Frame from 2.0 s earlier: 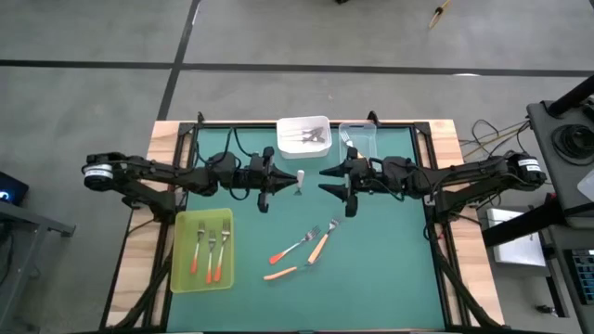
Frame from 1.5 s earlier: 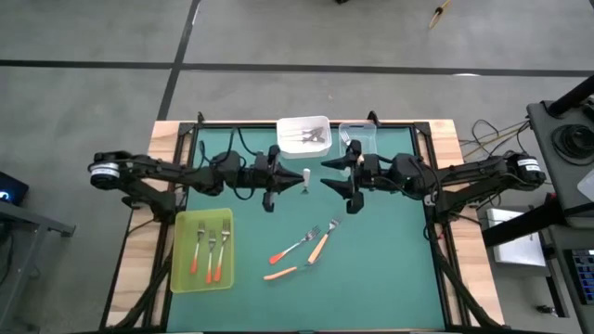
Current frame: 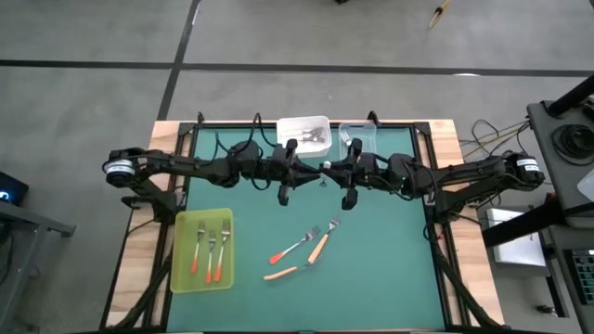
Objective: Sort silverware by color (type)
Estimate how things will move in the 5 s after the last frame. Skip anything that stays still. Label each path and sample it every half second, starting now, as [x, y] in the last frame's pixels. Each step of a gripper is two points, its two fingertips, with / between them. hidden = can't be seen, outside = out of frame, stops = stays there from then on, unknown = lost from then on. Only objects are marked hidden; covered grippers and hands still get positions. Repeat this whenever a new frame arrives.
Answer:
white-handled fork: [325, 173] [324, 148] [314, 123] [303, 106] hidden hidden hidden hidden hidden hidden hidden
robot's left gripper: [320, 173]/[320, 175] [304, 144]/[305, 156] [280, 122]/[283, 134] [259, 120]/[264, 132] [252, 118]/[258, 129] [253, 115]/[259, 126] [253, 114]/[260, 125] [251, 113]/[258, 124] [243, 113]/[251, 123] stops
robot's right gripper: [319, 168]/[319, 167] [319, 146]/[320, 145] [309, 117]/[309, 117] [301, 98]/[301, 97] [296, 113]/[297, 113] [287, 120]/[287, 120] [292, 127]/[293, 127] stops

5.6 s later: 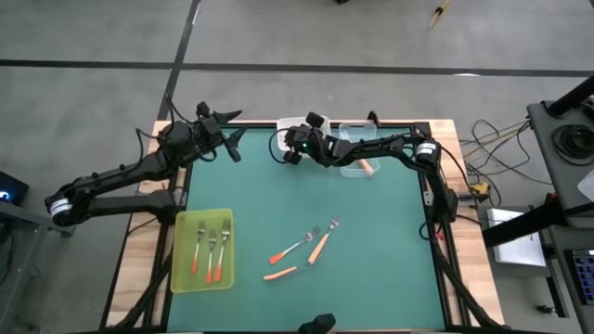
robot's left gripper: [242, 112]/[250, 122] [242, 111]/[249, 121] [242, 112]/[249, 122] [242, 112]/[249, 122] [242, 112]/[249, 122] [242, 111]/[250, 122] [243, 112]/[250, 122] [247, 113]/[254, 123] [258, 118]/[264, 126] [280, 116]/[286, 125] [295, 121]/[300, 130]
robot's right gripper: [291, 129]/[293, 126] [290, 130]/[293, 125] [292, 129]/[294, 125] [291, 130]/[296, 124] [291, 125]/[298, 117] [289, 127]/[296, 120] [288, 122]/[295, 114] [313, 125]/[319, 118] [340, 135]/[342, 133] [348, 139]/[349, 138] [350, 120]/[351, 119]

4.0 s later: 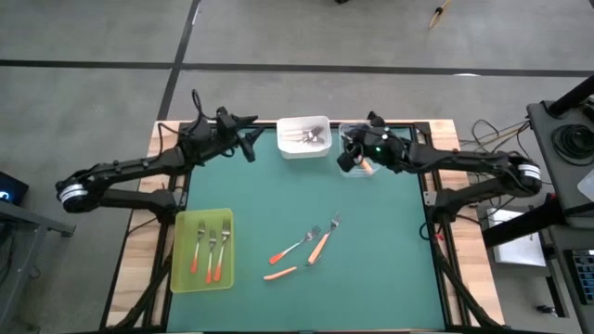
robot's left gripper: [258, 118]/[264, 126] [280, 116]/[286, 125] [295, 121]/[300, 130] [303, 128]/[307, 137] [304, 128]/[306, 135] [307, 127]/[309, 133] [305, 131]/[308, 137] [304, 131]/[309, 138] [306, 131]/[311, 138] [301, 136]/[306, 143] [298, 139]/[303, 146]
robot's right gripper: [340, 135]/[342, 133] [348, 139]/[349, 138] [350, 120]/[351, 119] [353, 117]/[354, 116] [354, 121]/[355, 120] [352, 112]/[353, 111] [357, 102]/[358, 101] [362, 93]/[363, 92] stops

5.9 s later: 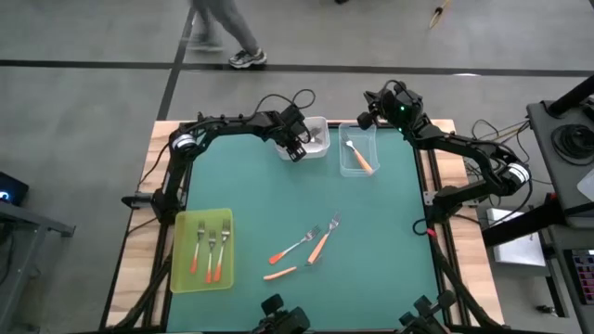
robot's left gripper: [294, 143]/[297, 148] [296, 144]/[296, 145] [296, 141]/[296, 142] [294, 143]/[294, 143] [294, 143]/[294, 143] [294, 142]/[294, 143] [292, 136]/[295, 140] [294, 155]/[296, 160] [285, 182]/[287, 188] [283, 213]/[284, 219] [289, 237]/[290, 244]
robot's right gripper: [364, 93]/[365, 92] [364, 93]/[365, 92] [364, 93]/[365, 93] [364, 93]/[365, 93] [364, 93]/[365, 92] [364, 93]/[365, 92] [359, 98]/[359, 97] [336, 142]/[336, 141] [323, 175]/[324, 174] [326, 208]/[326, 207] [327, 228]/[327, 227]

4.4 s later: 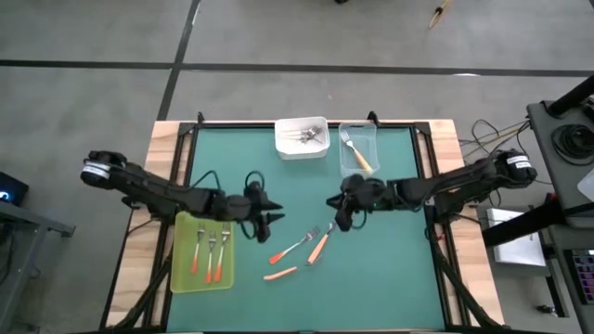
orange-handled fork: [294, 246] [294, 246] [294, 246] [294, 246] [294, 245] [294, 245] [294, 245] [291, 240] [288, 234] [273, 220] [236, 216]
robot's left gripper: [283, 207]/[285, 213] [287, 233]/[288, 239] [299, 243]/[300, 250] [297, 236]/[299, 242] [297, 236]/[298, 243] [296, 237]/[298, 247] [294, 238]/[298, 250] [295, 239]/[298, 249] [296, 244]/[297, 244] [281, 214]/[281, 214] [239, 209]/[239, 209]
robot's right gripper: [326, 200]/[326, 200] [326, 226]/[327, 225] [332, 230]/[332, 230] [333, 233]/[334, 232] [333, 233]/[334, 232] [334, 233]/[334, 232] [334, 234]/[334, 233] [333, 232]/[334, 231] [333, 231]/[334, 230] [327, 215]/[328, 214] [329, 195]/[330, 194]

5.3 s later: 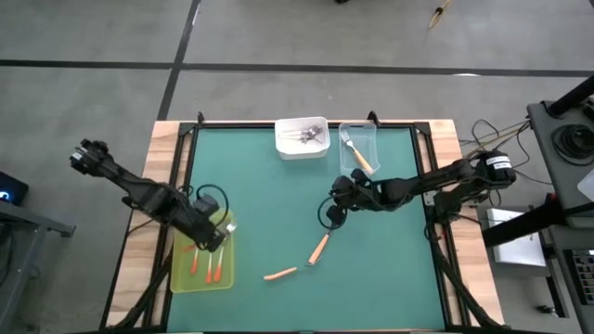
orange-handled fork: [211, 237] [204, 247] [207, 249] stops
robot's left gripper: [216, 233]/[216, 233] [201, 242]/[201, 242] [203, 241]/[203, 241] [199, 237]/[201, 238] [208, 240]/[211, 242] [222, 236]/[224, 238] [199, 243]/[199, 243] [200, 245]/[200, 245] [198, 243]/[204, 247] [200, 242]/[206, 246] [205, 246]/[205, 246]

